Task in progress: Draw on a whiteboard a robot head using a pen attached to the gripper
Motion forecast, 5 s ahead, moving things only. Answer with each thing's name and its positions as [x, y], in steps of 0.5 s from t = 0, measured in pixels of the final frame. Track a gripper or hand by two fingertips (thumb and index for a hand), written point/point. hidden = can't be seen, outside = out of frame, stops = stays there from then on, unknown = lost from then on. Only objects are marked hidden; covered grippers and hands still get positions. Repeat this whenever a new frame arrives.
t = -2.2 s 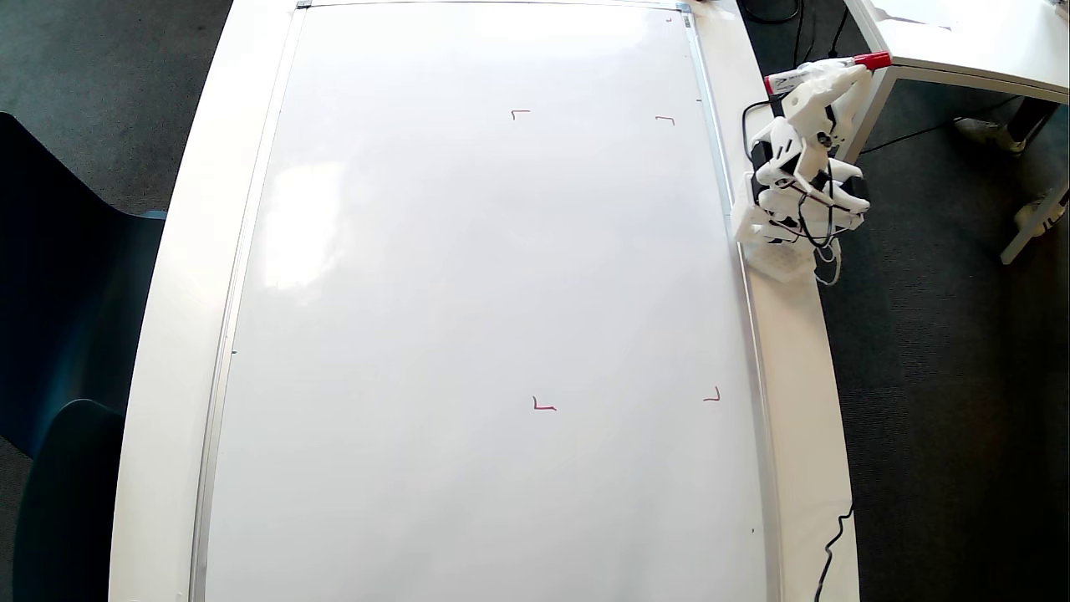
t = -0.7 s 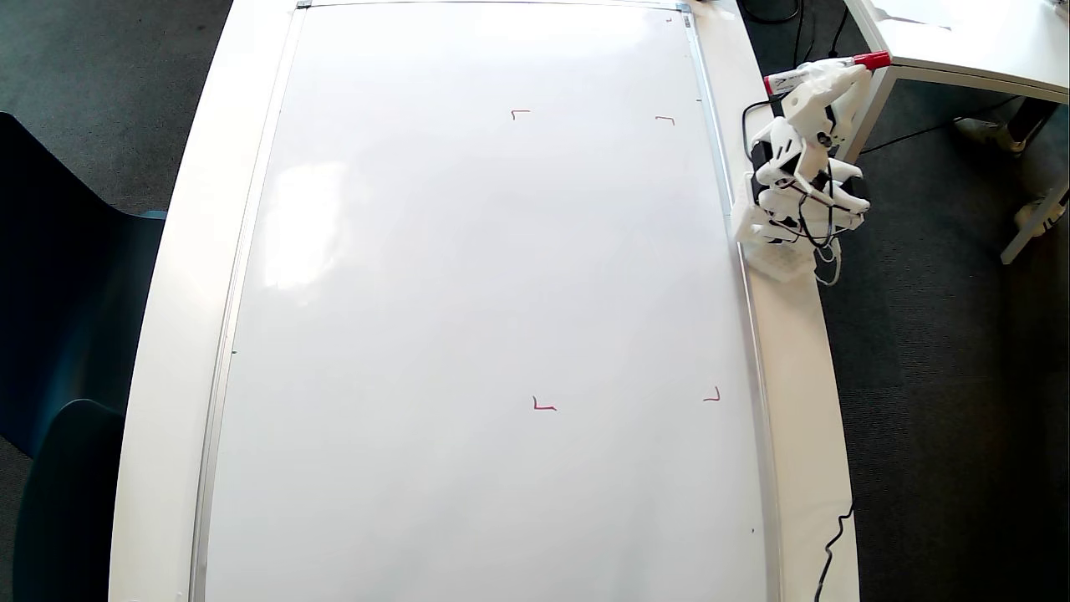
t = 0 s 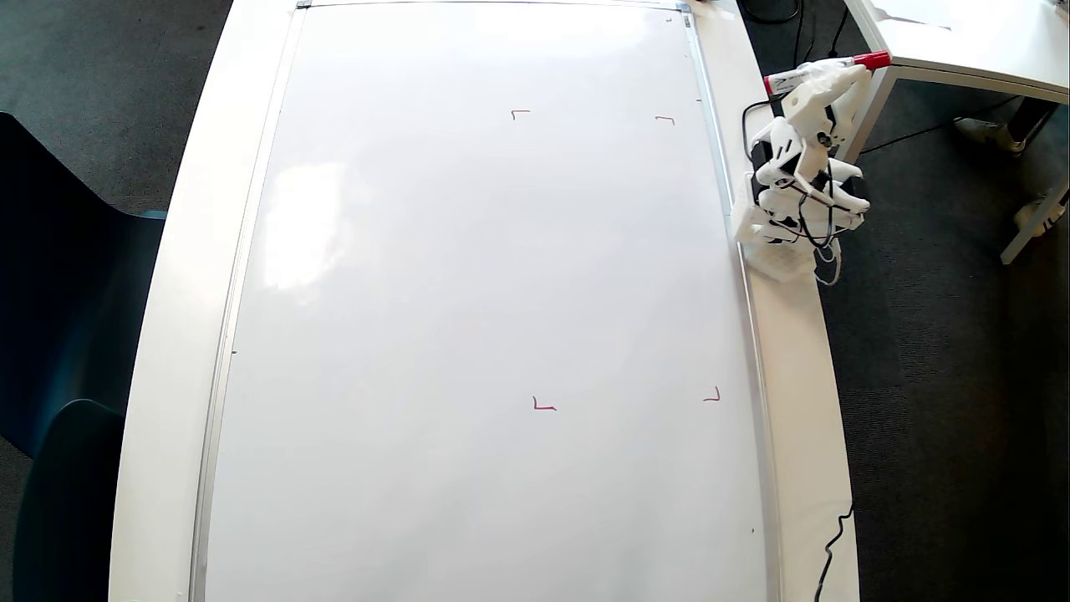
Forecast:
red whiteboard marker: [821, 72] [821, 72] [821, 72] [821, 65] [829, 23] [765, 13] [672, 56] [642, 154] [608, 199] [590, 222] [586, 222]
human hand: outside [950, 115]/[951, 65] [889, 67]/[876, 49] outside outside outside outside outside outside outside outside
gripper: [867, 74]/[867, 74] [867, 74]/[867, 74] [867, 74]/[867, 74] [869, 66]/[869, 66] [869, 9]/[869, 9] outside [618, 77]/[618, 77] [604, 191]/[604, 191] [550, 226]/[550, 226] [561, 269]/[561, 268] [567, 250]/[567, 250]

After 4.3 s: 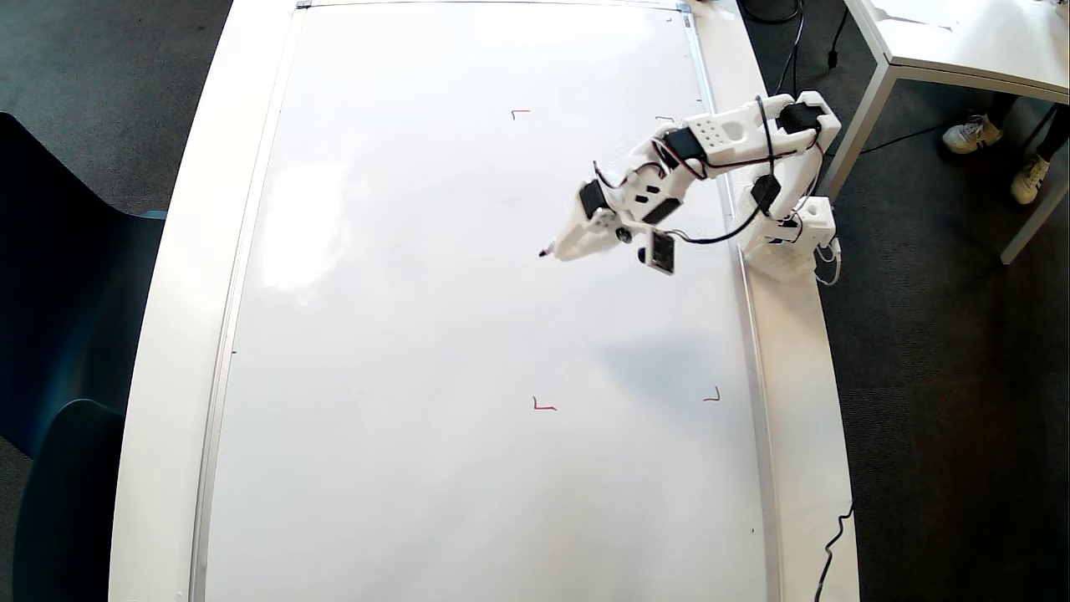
red whiteboard marker: [592, 222] [588, 222] [583, 222] [572, 224] [575, 231] [587, 236] [597, 235] [607, 234] [617, 232] [630, 222] [643, 211]
gripper: [554, 263]/[554, 262] [580, 254]/[580, 254] [546, 260]/[546, 260] [528, 262]/[528, 262] [531, 267]/[531, 267] [545, 275]/[545, 275] [556, 279]/[556, 278] [565, 279]/[565, 278] [585, 274]/[585, 274] [602, 270]/[602, 270] [622, 265]/[621, 265]

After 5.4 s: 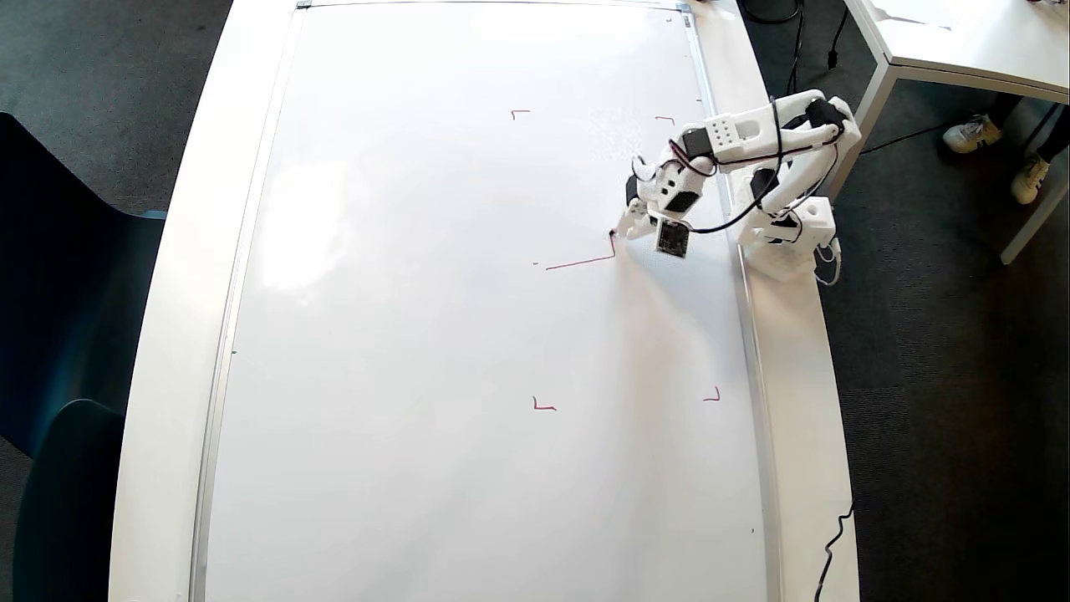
red whiteboard marker: [654, 202] [651, 182] [649, 161] [647, 140] [626, 138] [604, 136] [588, 147] [573, 162] [571, 186] [570, 204] [572, 226]
gripper: [619, 241]/[619, 241] [616, 209]/[616, 209] [618, 183]/[618, 183] [606, 158]/[606, 158] [588, 149]/[589, 148] [564, 153]/[564, 153] [543, 164]/[543, 164] [534, 190]/[534, 190] [531, 220]/[531, 220] [532, 238]/[532, 238] [536, 264]/[536, 264]

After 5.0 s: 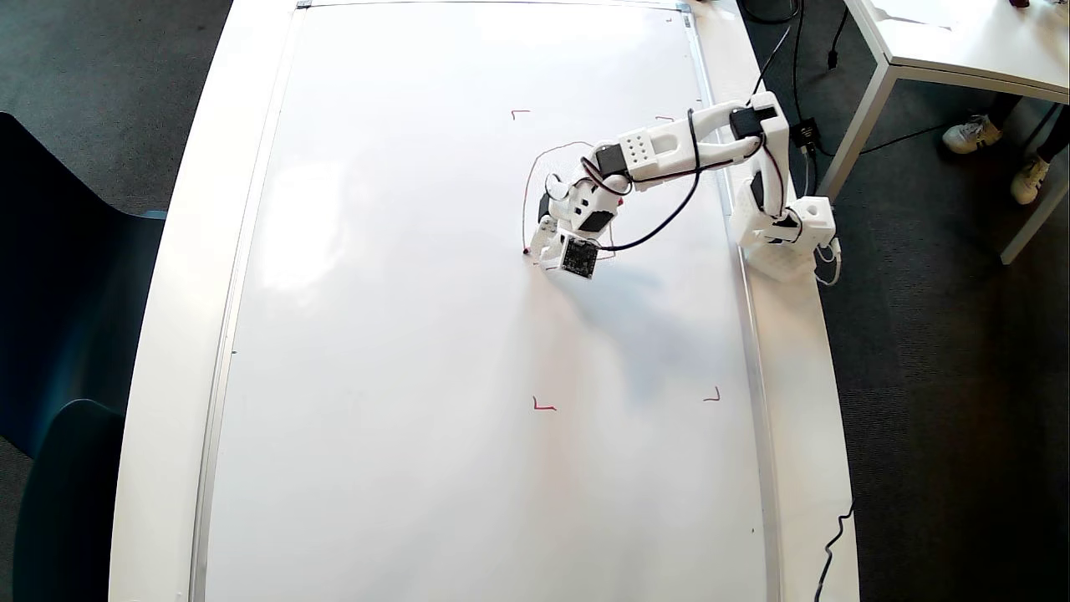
red whiteboard marker: [572, 226] [578, 234] [594, 237] [590, 234] [608, 211] [621, 195] [619, 206] [604, 212] [599, 221] stops
gripper: [536, 264]/[536, 264] [544, 276]/[544, 276] [560, 282]/[560, 281] [551, 276]/[551, 276] [548, 247]/[548, 247] [582, 234]/[582, 233] [571, 240]/[571, 239] [559, 245]/[559, 245] [554, 255]/[554, 255] [553, 259]/[553, 259] [564, 260]/[564, 260]

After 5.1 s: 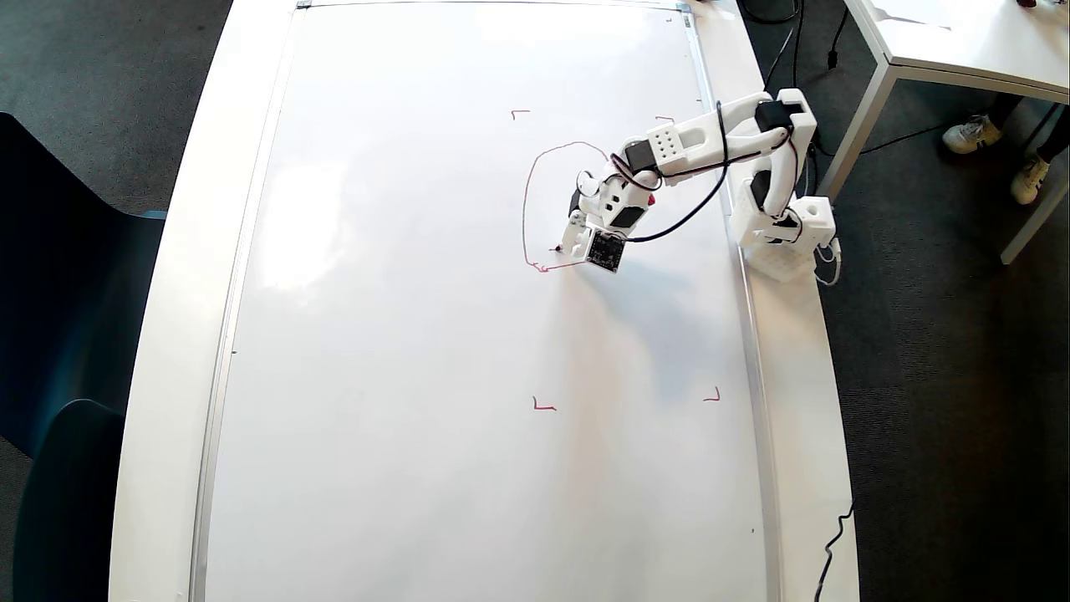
red whiteboard marker: [605, 224] [614, 216] [610, 203] [601, 203] [599, 210] [603, 196] [607, 182] [609, 171] [604, 176] [599, 180] [596, 182]
gripper: [567, 259]/[567, 259] [575, 250]/[575, 250] [573, 235]/[573, 235] [560, 234]/[560, 233] [559, 249]/[559, 249] [561, 258]/[561, 258] [555, 241]/[555, 240] [560, 181]/[560, 181] [561, 193]/[561, 193] [554, 206]/[555, 205] [550, 209]/[550, 209]

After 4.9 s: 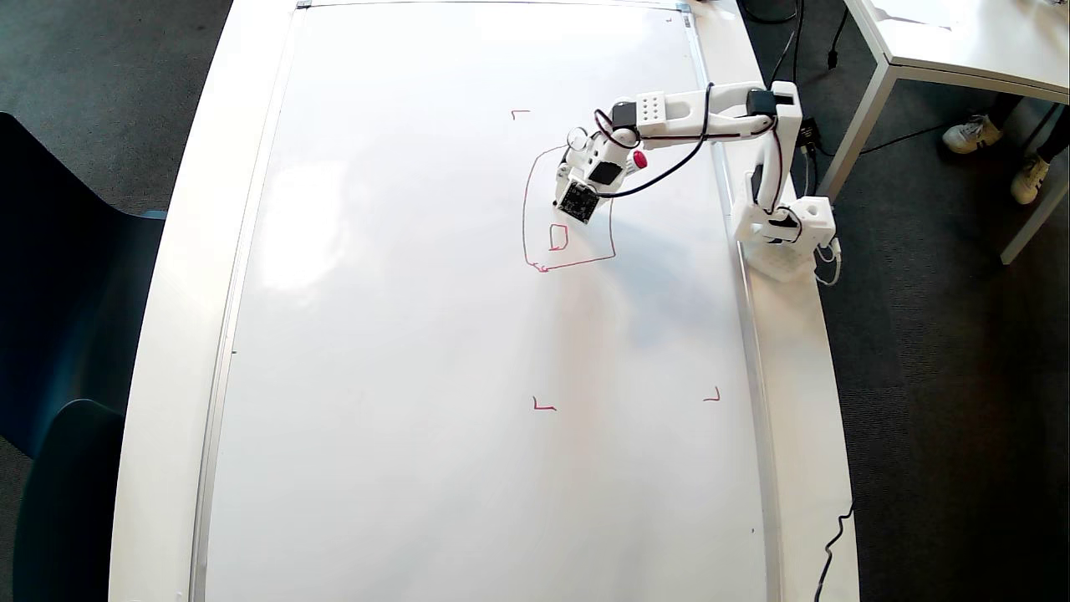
red whiteboard marker: [597, 182] [594, 181] [595, 171] [597, 169] [607, 169] [615, 172] [614, 179] [618, 185] [629, 186] [639, 188] [640, 191]
gripper: [553, 210]/[553, 209] [549, 205]/[549, 205] [551, 194]/[551, 194] [556, 194]/[556, 194] [568, 197]/[568, 196] [578, 198]/[579, 198] [578, 216]/[578, 215] [562, 213]/[562, 213] [562, 208]/[562, 208] [593, 215]/[593, 215] [592, 222]/[592, 222]

